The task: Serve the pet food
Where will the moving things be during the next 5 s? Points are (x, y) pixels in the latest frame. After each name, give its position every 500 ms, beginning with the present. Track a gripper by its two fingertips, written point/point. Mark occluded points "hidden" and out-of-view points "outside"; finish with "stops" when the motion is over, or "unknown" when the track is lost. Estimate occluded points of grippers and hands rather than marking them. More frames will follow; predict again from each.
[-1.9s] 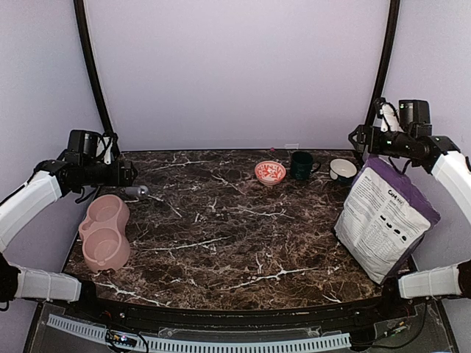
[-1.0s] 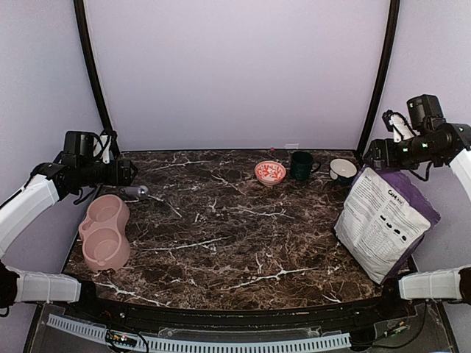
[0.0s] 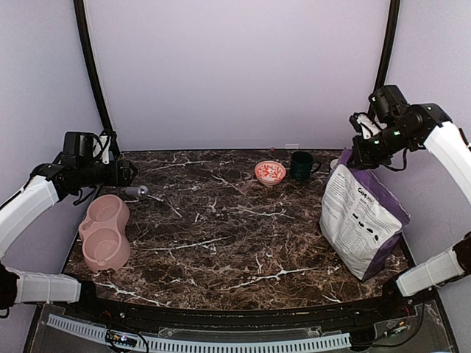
purple and white pet food bag: (362, 214) (334, 209) (322, 207) (321, 207) (304, 204) (297, 204) (296, 204) (296, 204) (289, 206) (280, 210) (280, 210)
robot's left gripper: (113, 170)/(137, 171) (113, 170)/(136, 171) (112, 170)/(136, 171) (113, 170)/(136, 171) (113, 170)/(136, 171) (114, 171)/(137, 172) (137, 176)/(158, 179) (187, 186)/(208, 193) (225, 175)/(246, 181) (241, 150)/(261, 154) (261, 152)/(280, 155)
robot's right gripper: (348, 164)/(348, 164) (308, 156)/(308, 156) (305, 138)/(327, 140) (321, 171)/(321, 171) (304, 166)/(304, 166) (290, 137)/(304, 143) (342, 143)/(355, 149) (329, 214)/(341, 218) (307, 233)/(319, 236) (300, 237)/(312, 239) (306, 221)/(321, 223)

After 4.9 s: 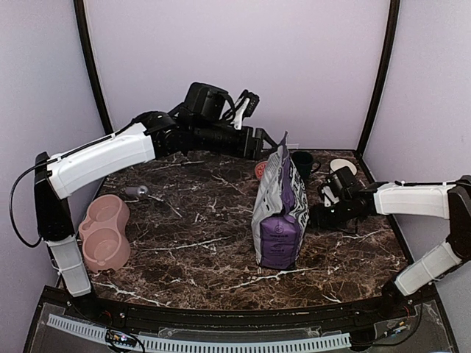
robot's left gripper: (258, 146)/(277, 149) (268, 154)/(287, 158) (272, 158)/(281, 161) (276, 160)/(281, 160) (281, 161)/(282, 161) (283, 162)/(283, 162) (283, 164)/(283, 164) (283, 164)/(283, 164) (282, 165)/(282, 165) stops
robot's right gripper: (305, 224)/(320, 226) (307, 222)/(322, 224) (307, 224)/(321, 225) (306, 184)/(320, 188) (292, 154)/(300, 163) (284, 155)/(288, 160) (286, 159)/(289, 163) (288, 163)/(289, 164) (288, 164)/(290, 166) (285, 166)/(290, 170) (285, 170)/(285, 171)

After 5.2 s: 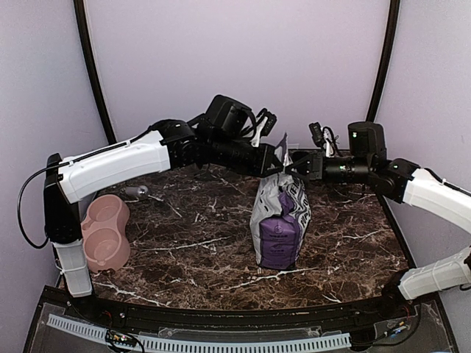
robot's left gripper: (280, 168)/(280, 168) (277, 168)/(278, 168) (266, 170)/(281, 173) (265, 163)/(281, 166) (274, 173)/(289, 177) (280, 177)/(289, 180) (281, 179)/(282, 179) (278, 177)/(282, 179) (278, 174)/(288, 177) (282, 175)/(283, 175) (277, 172)/(284, 175)
robot's right gripper: (286, 172)/(286, 172) (286, 172)/(292, 175) (285, 173)/(291, 176) (287, 171)/(293, 174) (286, 172)/(292, 175) (289, 174)/(290, 174) (294, 174)/(294, 174) (294, 173)/(297, 174) (288, 165)/(295, 167) (288, 166)/(291, 167) (290, 166)/(291, 166)

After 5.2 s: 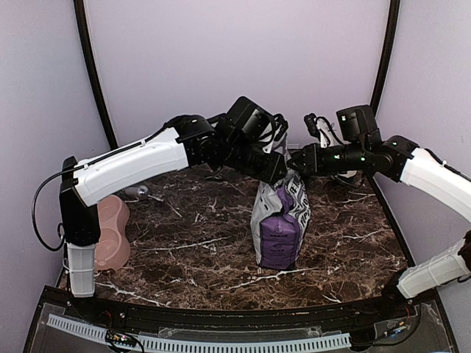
robot's left gripper: (274, 170)/(284, 173) (277, 165)/(283, 168) (282, 167)/(282, 168) (278, 178)/(278, 179) (269, 175)/(279, 180) (273, 170)/(276, 171) (274, 171)/(274, 172) (274, 171)/(274, 171) (266, 164)/(277, 169) (269, 158)/(274, 161) (271, 160)/(272, 160)
robot's right gripper: (288, 165)/(293, 165) (284, 161)/(288, 162) (284, 162)/(284, 162) (278, 170)/(278, 170) (275, 169)/(282, 169) (278, 164)/(280, 164) (277, 166)/(286, 165) (280, 171)/(280, 171) (282, 168)/(288, 167) (279, 168)/(283, 167) (291, 165)/(291, 165)

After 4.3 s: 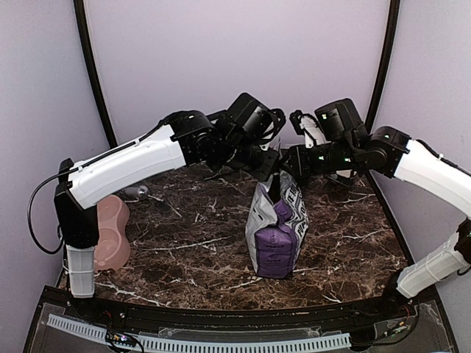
purple and white pet food bag: (277, 214) (278, 214) (279, 213) (279, 213) (279, 213) (281, 211) (284, 211) (286, 210) (284, 210) (283, 210) (277, 210)
robot's left gripper: (264, 160)/(275, 166) (272, 159)/(273, 160) (270, 159)/(272, 160) (268, 149)/(278, 154) (277, 152)/(278, 152) (278, 153)/(279, 153) (273, 153)/(276, 154) (249, 152)/(272, 163) (253, 163)/(272, 172) (263, 172)/(264, 172) (247, 160)/(248, 161)
robot's right gripper: (279, 165)/(287, 164) (281, 167)/(281, 167) (295, 165)/(296, 165) (282, 160)/(290, 159) (287, 158)/(288, 158) (307, 159)/(307, 159) (308, 160)/(308, 160) (317, 157)/(324, 156) (307, 159)/(320, 158) (308, 163)/(309, 163) (307, 164)/(307, 164)

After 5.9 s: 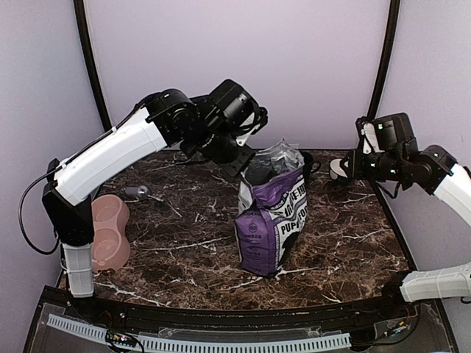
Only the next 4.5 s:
purple and white pet food bag: (272, 209) (267, 209) (267, 209) (268, 209) (266, 209) (264, 208) (265, 209) (264, 208) (264, 207) (264, 200)
robot's left gripper: (240, 160)/(241, 160) (231, 156)/(235, 159) (216, 144)/(238, 154) (229, 170)/(248, 177) (237, 176)/(238, 177) (224, 169)/(238, 176) (233, 153)/(248, 160) (246, 157)/(250, 159) (248, 158)/(249, 159) (240, 157)/(241, 158)
robot's right gripper: (341, 164)/(351, 164) (330, 184)/(340, 184) (319, 184)/(329, 184) (319, 197)/(330, 197) (317, 210)/(328, 210) (317, 209)/(328, 210) (310, 216)/(322, 217) (280, 266)/(288, 258) (235, 283)/(245, 272) (255, 268)/(265, 258)

